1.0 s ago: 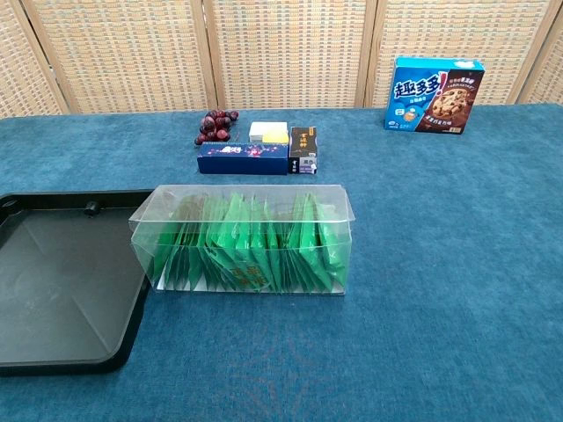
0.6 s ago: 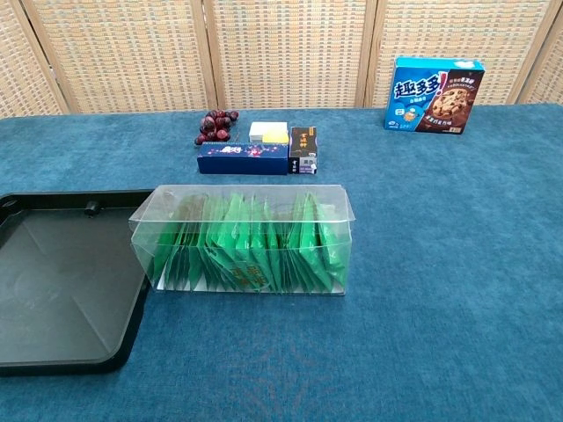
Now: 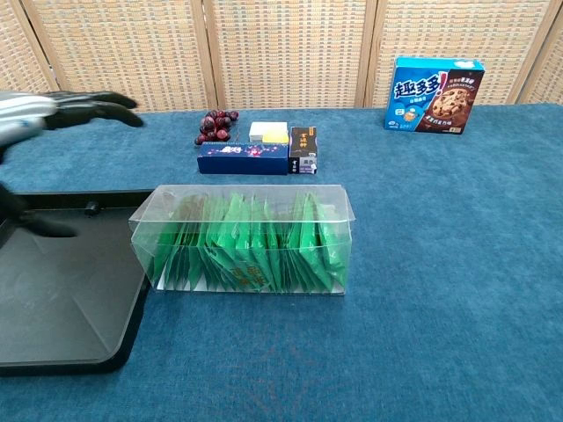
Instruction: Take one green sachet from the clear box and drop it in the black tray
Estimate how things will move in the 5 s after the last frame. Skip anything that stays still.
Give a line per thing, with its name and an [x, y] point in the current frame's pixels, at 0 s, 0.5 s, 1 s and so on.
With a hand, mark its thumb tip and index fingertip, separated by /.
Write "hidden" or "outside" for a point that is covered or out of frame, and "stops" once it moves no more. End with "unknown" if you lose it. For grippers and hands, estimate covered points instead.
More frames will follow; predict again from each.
clear plastic box with hinged lid: [244, 238] [244, 238] [244, 238] [244, 229] [245, 215] [245, 212] [242, 210] [241, 209] [244, 221] stops
robot hand: [76, 233]/[142, 124] [179, 235]/[232, 153] [201, 226]/[237, 179] [199, 182]/[225, 148] [194, 158]/[212, 137] [184, 163]/[193, 155] [179, 162]/[183, 171] [168, 152]/[198, 124] [167, 132]/[192, 90] [198, 129]/[221, 118] [258, 171]/[274, 165]

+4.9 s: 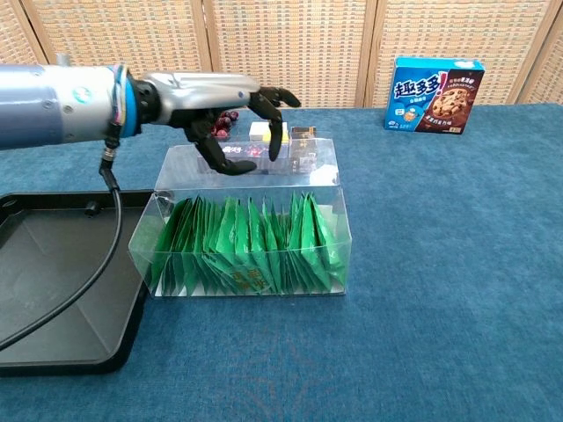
green sachet: [274, 244] [274, 244] [274, 244] [274, 244] [274, 244] [274, 244] [273, 236] [270, 196] [233, 131] [108, 132] [35, 216]
robot hand: [255, 165]/[273, 159] [267, 195]/[281, 190] [270, 199]/[281, 194] [261, 196]/[273, 192] [261, 198]/[267, 196] [261, 199]/[265, 197] [262, 190]/[265, 188] [256, 147]/[260, 144] [209, 79]/[212, 76] [67, 87]/[68, 83] [0, 181]/[0, 178]

